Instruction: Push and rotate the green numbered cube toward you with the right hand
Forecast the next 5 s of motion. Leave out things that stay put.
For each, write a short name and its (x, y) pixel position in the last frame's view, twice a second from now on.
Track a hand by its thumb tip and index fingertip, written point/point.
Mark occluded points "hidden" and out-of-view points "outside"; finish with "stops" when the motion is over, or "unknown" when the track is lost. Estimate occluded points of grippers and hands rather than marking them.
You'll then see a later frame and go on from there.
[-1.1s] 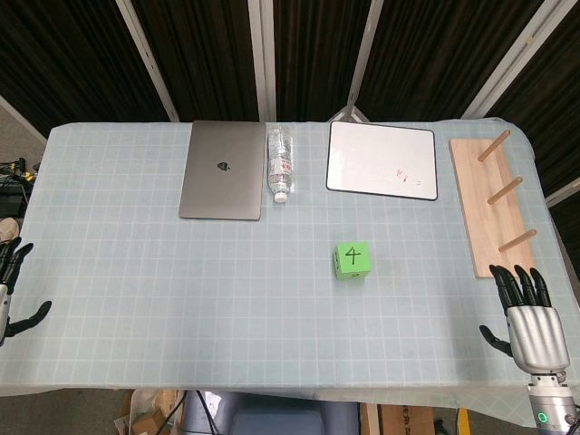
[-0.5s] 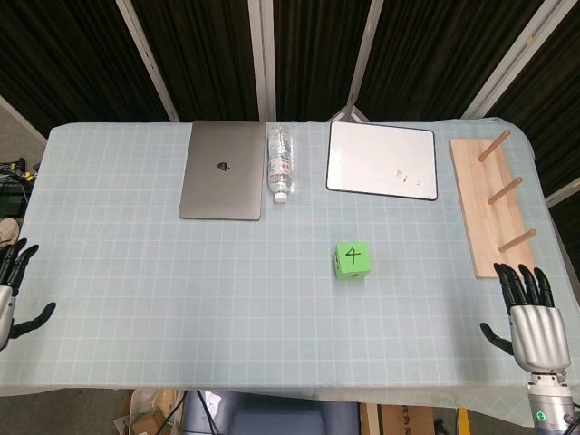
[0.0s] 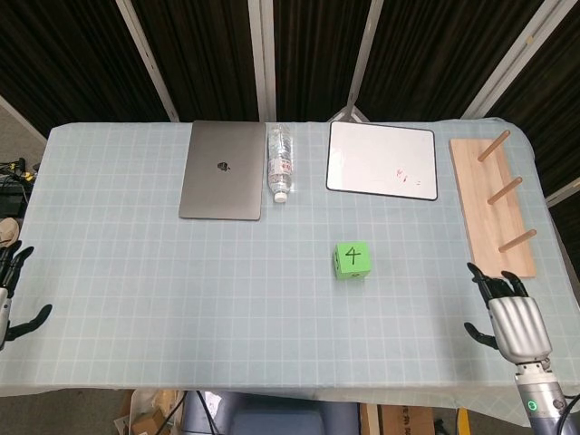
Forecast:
green numbered cube: (352, 260) (352, 260) (352, 260) (352, 260) (352, 260) (352, 260) (347, 261) (338, 263) (327, 273) (319, 284) (318, 292)
left robot hand: (50, 306)/(33, 248) (42, 303)/(21, 245) (41, 302)/(19, 244) (37, 301)/(14, 242) stops
right robot hand: (466, 324)/(469, 264) (457, 278)/(443, 245) (430, 262)/(415, 235) (408, 262)/(394, 237) (395, 264)/(382, 242) (384, 264)/(371, 243) (377, 264)/(363, 244) (363, 263)/(349, 244) (343, 269)/(328, 250) (328, 279)/(313, 262) (322, 288)/(306, 272)

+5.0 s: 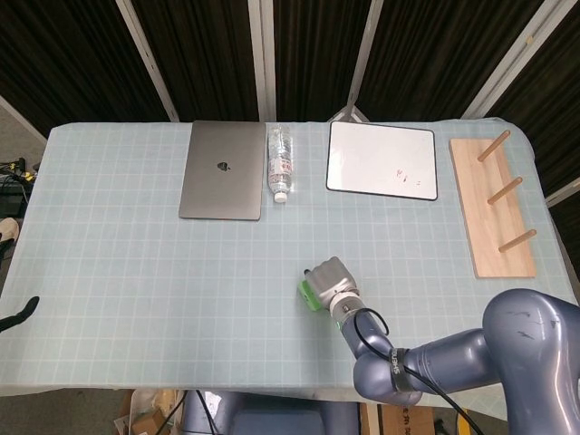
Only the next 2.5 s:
green numbered cube: (318, 292) (318, 304) (320, 308) hidden (320, 308) (320, 308)
right robot hand: (322, 288)/(306, 272) (317, 303)/(299, 289) (312, 320)/(293, 304) (308, 303)/(287, 267) (382, 264)/(373, 206) (441, 282)/(440, 223)

